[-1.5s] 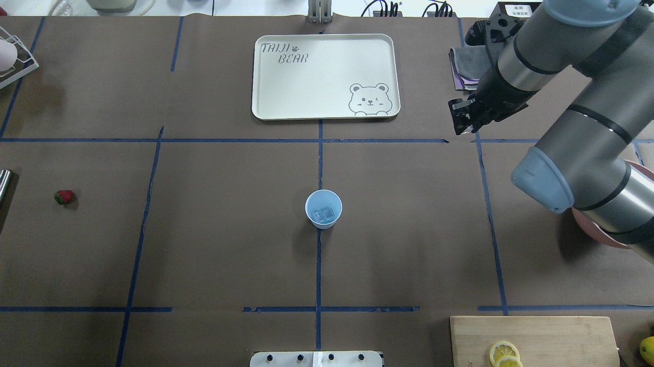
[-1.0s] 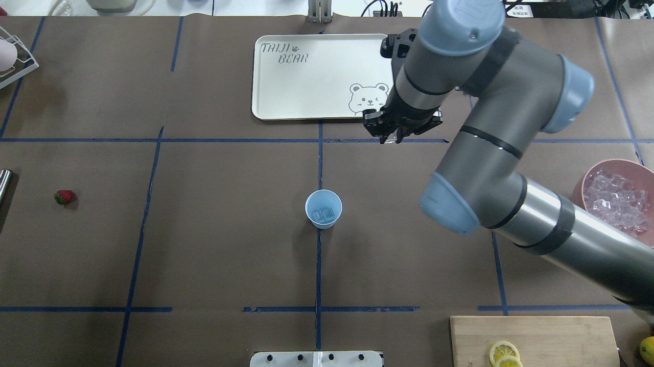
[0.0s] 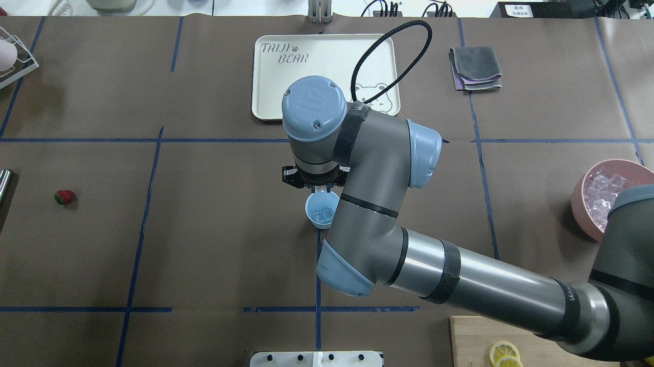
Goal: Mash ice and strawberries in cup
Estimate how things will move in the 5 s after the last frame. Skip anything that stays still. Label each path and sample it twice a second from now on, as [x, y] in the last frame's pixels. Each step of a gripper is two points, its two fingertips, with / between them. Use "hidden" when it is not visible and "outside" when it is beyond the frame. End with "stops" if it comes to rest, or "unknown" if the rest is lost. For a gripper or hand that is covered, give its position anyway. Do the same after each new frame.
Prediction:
clear ice cube: [323, 190] [323, 199] [324, 208] stops
robot's left gripper: outside outside outside outside outside outside outside outside outside outside outside/[18, 184]
robot's right gripper: [315, 189]/[327, 189] [317, 197]/[329, 196] [313, 210]/[335, 209] [314, 179]/[356, 178] [391, 105]/[434, 104] [507, 77]/[547, 69] [607, 86]/[645, 75] outside outside stops

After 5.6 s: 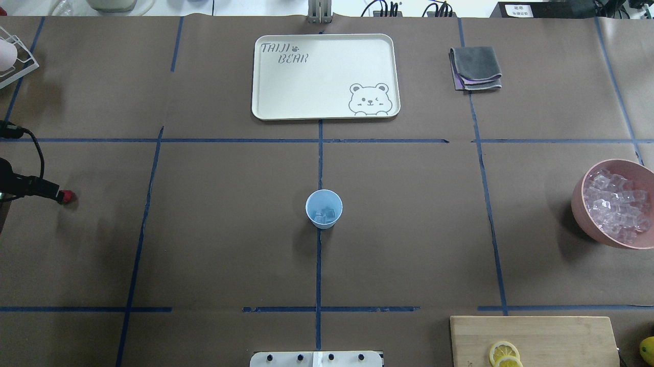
red strawberry: [65, 197] hidden hidden hidden hidden [145, 140] [222, 158] [299, 183] hidden hidden [326, 215]
robot's left gripper: [32, 197]/[66, 202] [51, 197]/[82, 202] [55, 199]/[81, 202] [61, 200]/[76, 202] [79, 178]/[91, 179] [138, 143]/[151, 143] [236, 165]/[250, 164] [293, 184]/[307, 182] [315, 213]/[329, 211] [317, 219]/[333, 217] [303, 214]/[342, 210]

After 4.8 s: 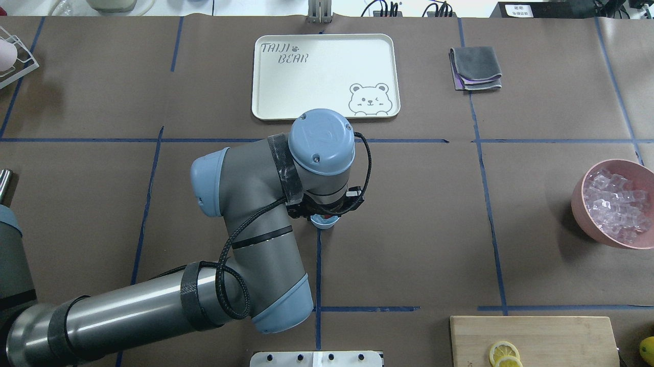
robot's left gripper: [314, 218]/[336, 215] [279, 196]/[321, 194] [165, 156]/[207, 162] [37, 122]/[81, 130] outside/[12, 144] outside/[1, 161] outside/[3, 165] outside/[15, 175] outside/[22, 188] outside/[19, 190] [11, 182]/[21, 183]

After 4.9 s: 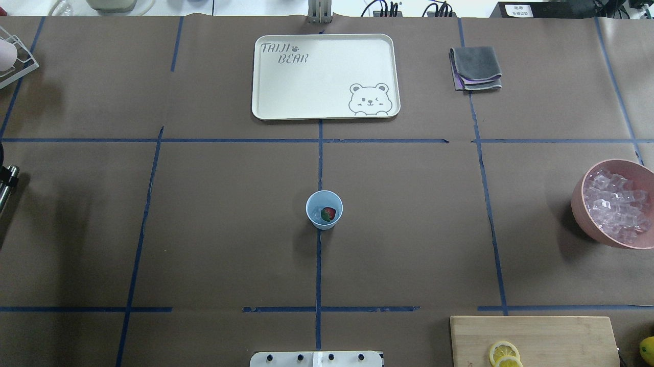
steel muddler with black tip: [2, 201] [36, 163] [104, 103] [178, 82] [244, 83] [265, 74] [270, 74] [274, 74] [278, 74] [289, 93] [302, 114]
robot's left gripper: [9, 185]/[19, 186] [45, 141]/[54, 145] [119, 71]/[125, 77] [202, 47]/[208, 56] [258, 54]/[262, 67] [278, 43]/[283, 56] [289, 46]/[294, 59] [290, 45]/[296, 59] [291, 44]/[297, 57] [292, 43]/[298, 56] [315, 69]/[321, 82]

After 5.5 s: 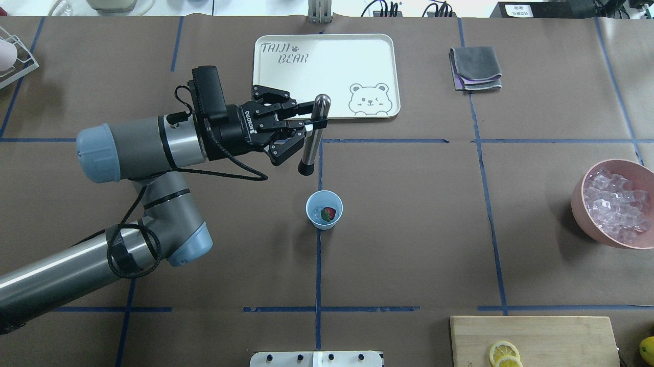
steel muddler with black tip: [314, 136] [320, 162] [323, 176] [323, 183] [325, 180] [327, 176] [330, 172] [334, 166] [322, 163] [276, 164] [189, 165]
robot's left gripper: [324, 109]/[329, 122] [327, 139]/[332, 152] [333, 155]/[338, 168] [330, 158]/[336, 170] [332, 168]/[338, 180] [335, 169]/[340, 181] [336, 148]/[342, 161] [351, 134]/[359, 147] [343, 128]/[353, 141] [298, 130]/[308, 141] [210, 131]/[221, 140]

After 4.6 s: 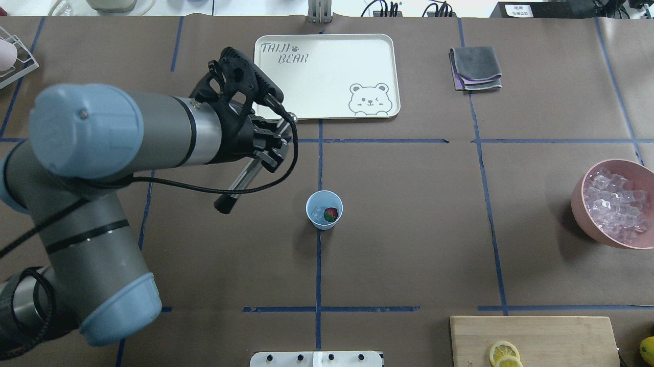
steel muddler with black tip: [256, 163] [163, 166] [83, 174] [16, 183] [5, 195] [2, 203] stops
robot's left gripper: [278, 129]/[288, 140] [186, 132]/[198, 140] [91, 127]/[104, 133] [25, 159]/[39, 162] [13, 175]/[26, 177] [10, 181]/[22, 183] [0, 176]/[28, 179] outside outside outside outside

